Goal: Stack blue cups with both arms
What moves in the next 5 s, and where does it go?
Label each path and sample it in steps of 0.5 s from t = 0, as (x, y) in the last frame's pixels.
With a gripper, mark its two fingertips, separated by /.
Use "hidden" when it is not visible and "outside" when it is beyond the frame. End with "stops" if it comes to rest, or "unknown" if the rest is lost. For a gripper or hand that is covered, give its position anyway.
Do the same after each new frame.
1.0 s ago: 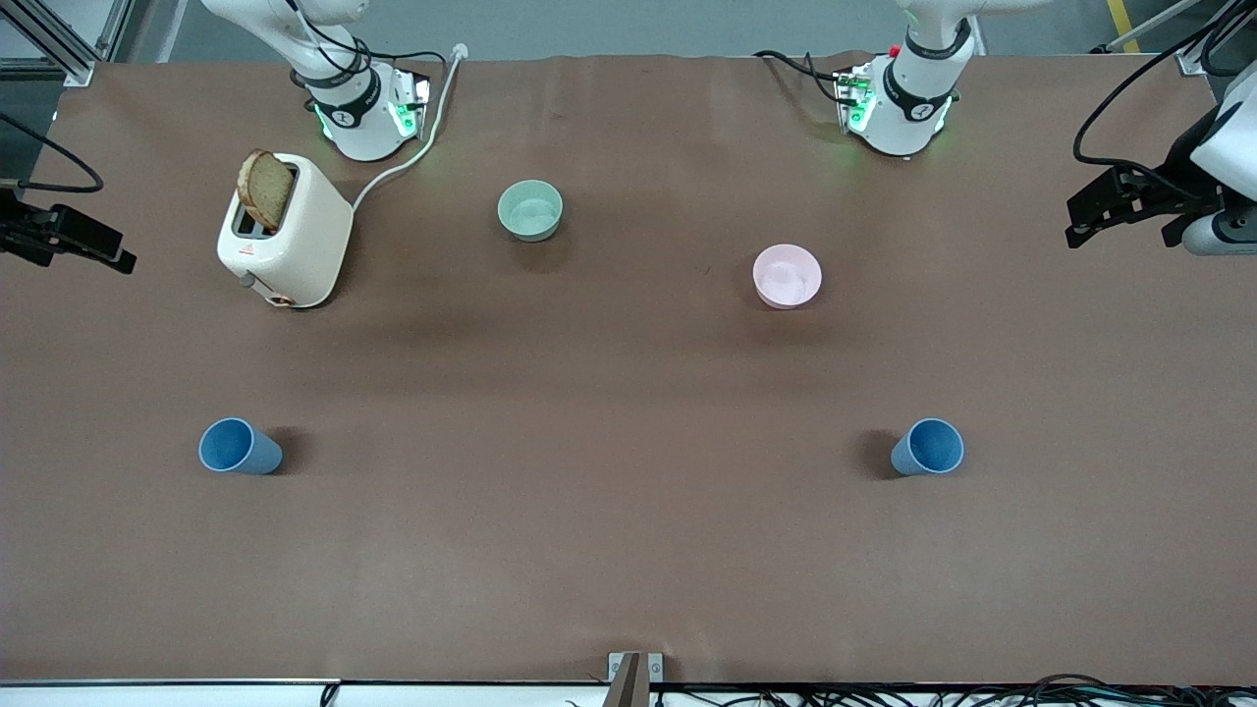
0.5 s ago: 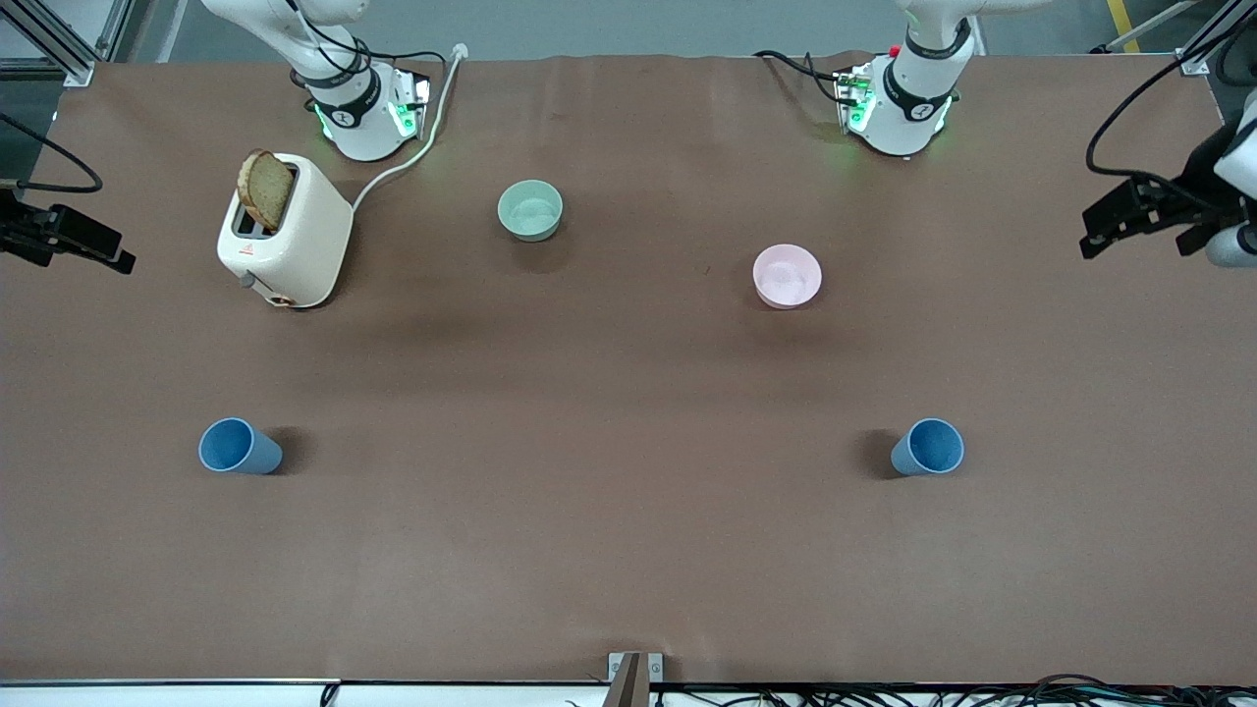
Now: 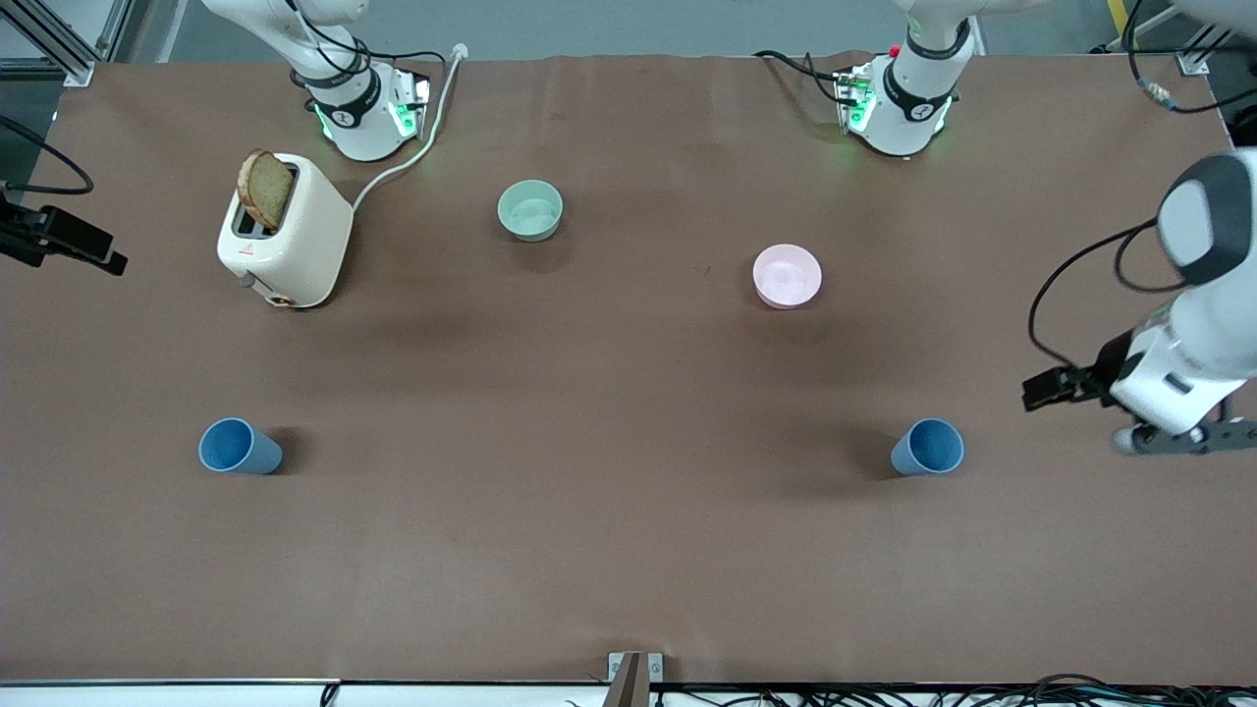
blue cup: (240, 448) (240, 448) (240, 448) (240, 448) (240, 448) (238, 447) (272, 430) (366, 389) (508, 351) (646, 331) (658, 332)
blue cup: (927, 448) (927, 448) (927, 449) (927, 450) (925, 451) (783, 403) (683, 374) (656, 376) (644, 377) stops
robot's left gripper: (1028, 405)/(1097, 401) (967, 438)/(1021, 435) (951, 439)/(979, 438) (947, 448)/(969, 448) (949, 453)/(952, 453) (796, 403)/(799, 403) (690, 369)/(693, 369) (654, 378)/(672, 374) (730, 401)/(792, 382) (991, 350)/(1071, 330) (1064, 276)/(1150, 262)
robot's right gripper: (45, 260)/(121, 268) (96, 302)/(164, 312) (145, 381)/(205, 388) (163, 419)/(219, 425) (174, 440)/(228, 444) (206, 443)/(225, 444) (198, 437)/(201, 437) (286, 391)/(289, 392) (484, 343)/(487, 343) (622, 334)/(624, 334) (630, 332)/(632, 332)

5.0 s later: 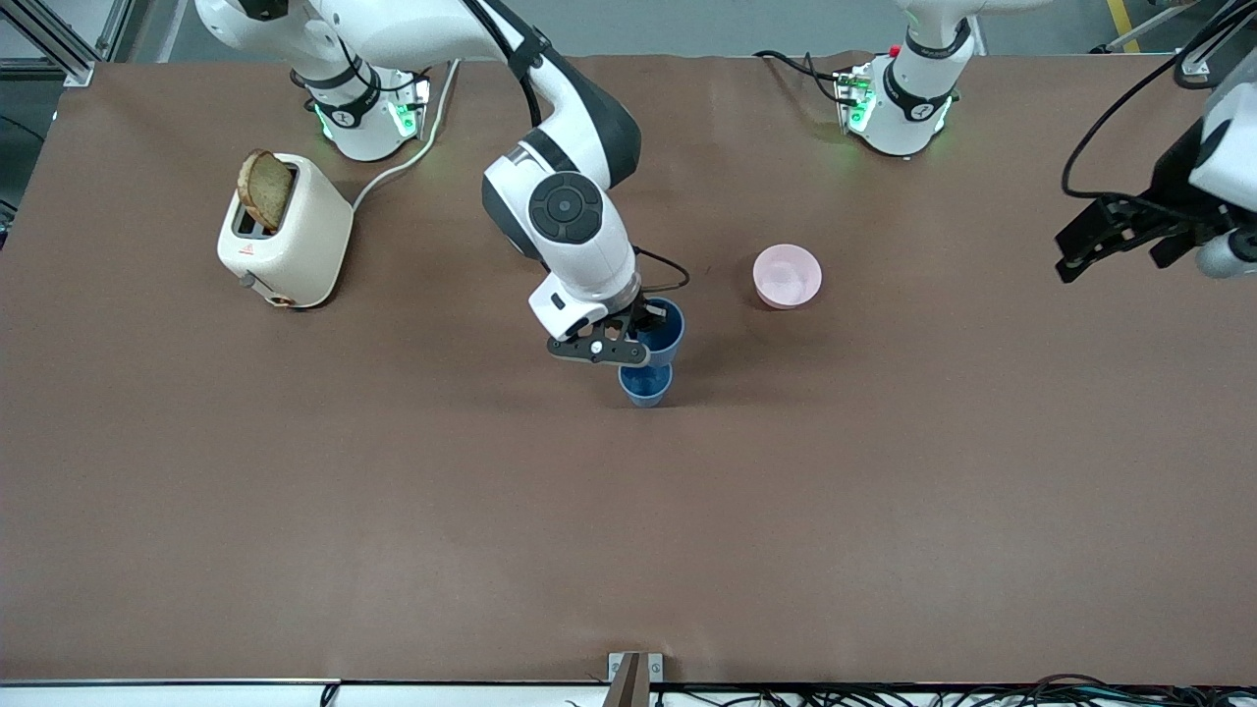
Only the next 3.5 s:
blue cup: (658, 332) (653, 343) (650, 347) (647, 369) stops
robot's left gripper: (1066, 274)/(1152, 261) (1082, 247)/(1165, 245) (1058, 245)/(1142, 246) (1058, 248)/(1142, 249) (1065, 249)/(1149, 249) (1067, 250)/(1152, 249) stops
robot's right gripper: (630, 332)/(632, 332) (624, 342)/(627, 342) (624, 346)/(626, 346) (617, 353)/(632, 355) (583, 357)/(639, 364) (303, 324)/(373, 349) (62, 266)/(140, 288) (75, 255)/(154, 269)

